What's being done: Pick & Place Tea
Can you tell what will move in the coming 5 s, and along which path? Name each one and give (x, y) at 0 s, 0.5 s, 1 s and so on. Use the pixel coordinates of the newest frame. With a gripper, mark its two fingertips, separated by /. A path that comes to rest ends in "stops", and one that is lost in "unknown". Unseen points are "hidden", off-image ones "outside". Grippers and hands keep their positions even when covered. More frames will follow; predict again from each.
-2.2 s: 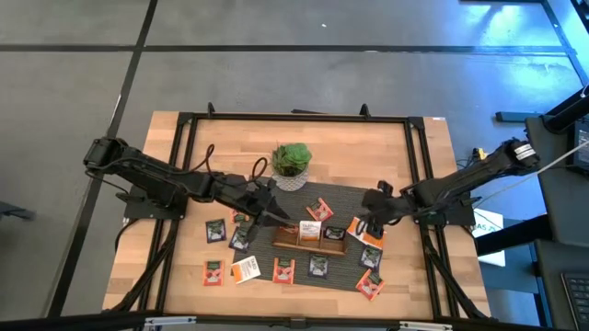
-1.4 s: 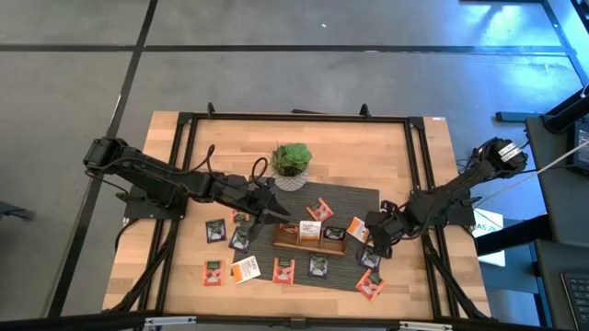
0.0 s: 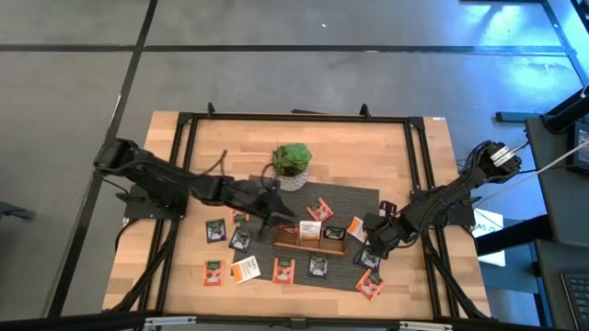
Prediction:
robot's left gripper: (297, 217)/(296, 223) (307, 221)/(306, 227) (314, 228)/(313, 234) (330, 234)/(329, 240) (331, 236)/(329, 242) (323, 251)/(321, 257) (317, 270)/(317, 276) (318, 276)/(318, 282) (318, 273)/(319, 279) (315, 274)/(315, 280) (312, 281)/(312, 286)
robot's right gripper: (371, 230)/(371, 229) (367, 228)/(367, 227) (357, 223)/(357, 222) (358, 228)/(359, 226) (356, 222)/(356, 221) (355, 222)/(356, 221) (353, 234)/(354, 232) (344, 268)/(344, 266) (334, 270)/(334, 268) (330, 274)/(331, 270) (325, 276)/(330, 264)

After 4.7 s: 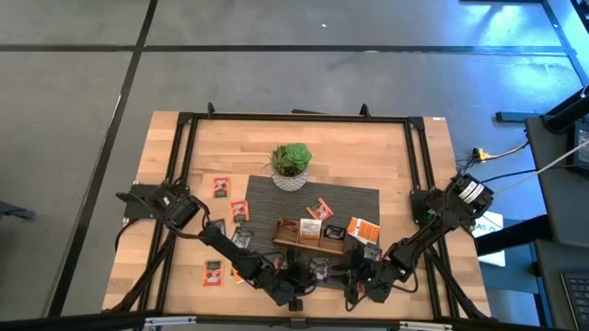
dark purple tea packet: (318, 268) (318, 271) (317, 271) (317, 271) (316, 271) (317, 269) (319, 257) (325, 236) (328, 229) stops
robot's left gripper: (313, 278)/(313, 284) (312, 281)/(312, 287) (311, 281)/(312, 286) (313, 280)/(313, 286) (313, 279)/(313, 285) (312, 285)/(311, 291) (310, 298)/(309, 305) (311, 298)/(310, 304) (309, 304)/(308, 310) (302, 300)/(302, 306) (284, 280)/(285, 286)
robot's right gripper: (329, 276)/(331, 268) (324, 270)/(329, 260) (323, 267)/(327, 259) (322, 267)/(325, 262) (323, 268)/(323, 266) (322, 269)/(323, 269) (330, 243)/(330, 243) (333, 230)/(333, 230) (333, 231)/(333, 230) (333, 233)/(335, 226) (321, 264)/(321, 254)

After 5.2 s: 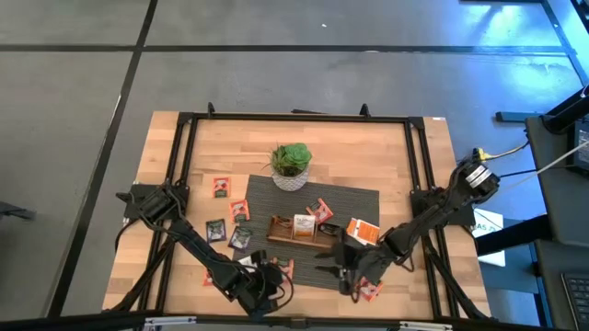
red tea packet: (283, 270) (278, 277) (278, 288) (278, 289) (279, 288) (281, 286) (289, 282) (288, 261) (286, 236) (283, 225) (283, 223)
robot's left gripper: (281, 276)/(283, 281) (275, 284)/(276, 290) (277, 293)/(278, 299) (278, 291)/(279, 297) (279, 289)/(279, 295) (277, 290)/(278, 296) (275, 295)/(276, 302) (267, 297)/(267, 304) stops
robot's right gripper: (315, 268)/(315, 258) (292, 276)/(294, 267) (286, 285)/(288, 276) (289, 287)/(291, 279) (291, 284)/(292, 281) (292, 281)/(292, 281) (288, 269)/(288, 269) (287, 232)/(287, 232) (290, 220)/(290, 220) (291, 219)/(291, 217) (289, 230)/(290, 224)

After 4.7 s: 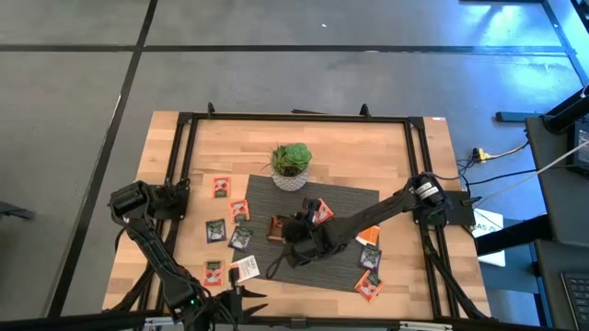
red tea packet: (369, 286) (369, 286) (369, 286) (369, 286) (369, 286) (368, 286) (367, 287) (367, 287) (369, 287) (368, 285) (350, 274)
robot's left gripper: (267, 297)/(268, 304) (268, 297)/(268, 304) (291, 298)/(291, 305) (336, 301)/(336, 308) (358, 291)/(358, 297) (359, 289)/(359, 295) (359, 287)/(359, 293) (358, 287)/(358, 293) (358, 287)/(358, 293) (344, 274)/(344, 281) (312, 309)/(310, 316)
robot's right gripper: (290, 219)/(291, 215) (300, 255)/(301, 249) (346, 281)/(347, 277) (374, 289)/(375, 287) (379, 286)/(380, 283) (375, 290)/(380, 279) (373, 290)/(378, 281) (376, 286)/(379, 281) (378, 282)/(378, 281) (377, 278)/(377, 278) (356, 265)/(356, 265)

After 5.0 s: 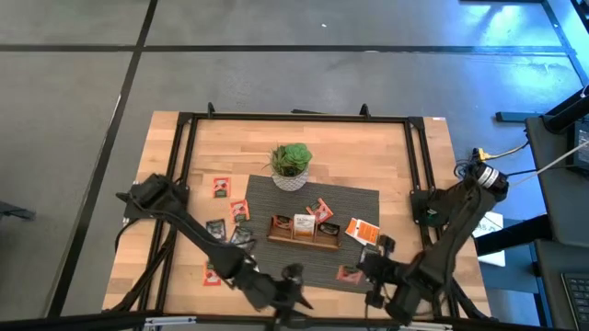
red tea packet: (350, 274) (344, 276) (338, 278) stops
robot's left gripper: (312, 309)/(310, 316) (284, 282)/(283, 289) (325, 286)/(325, 293) (341, 286)/(341, 292) (333, 286)/(333, 291) (331, 285)/(331, 291) (331, 284)/(332, 290) (332, 284)/(332, 290) (332, 284)/(332, 289) (334, 286)/(334, 292) (330, 282)/(330, 295)
robot's right gripper: (356, 265)/(356, 265) (339, 249)/(339, 248) (341, 267)/(341, 267) (352, 271)/(352, 270) (344, 270)/(346, 260) (345, 269)/(349, 261) (342, 269)/(347, 261) (343, 269)/(346, 265) stops

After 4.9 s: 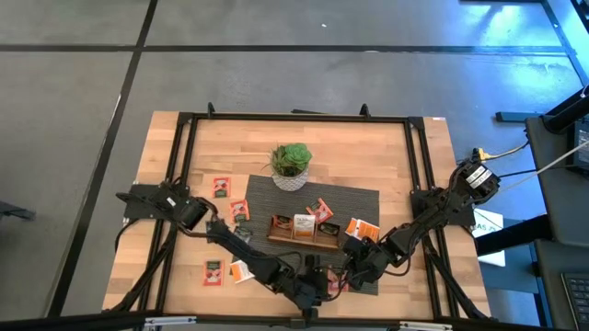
red tea packet: (337, 281) (333, 281) (326, 279) (302, 255) (285, 227) stops
robot's left gripper: (332, 284)/(332, 296) (303, 276)/(304, 290) (281, 287)/(281, 303) (273, 285)/(275, 301) (273, 285)/(275, 301) (274, 286)/(275, 302) (274, 286)/(275, 302) (274, 286)/(275, 302) (280, 294)/(279, 310) (307, 297)/(305, 312) (307, 301)/(304, 316)
robot's right gripper: (345, 269)/(345, 269) (344, 271)/(344, 271) (333, 272)/(333, 272) (311, 253)/(311, 253) (294, 220)/(294, 220) (292, 220)/(292, 220) (289, 226)/(290, 224) (289, 238)/(291, 229) (331, 287)/(330, 277) (371, 271)/(374, 263) (381, 257)/(386, 249)

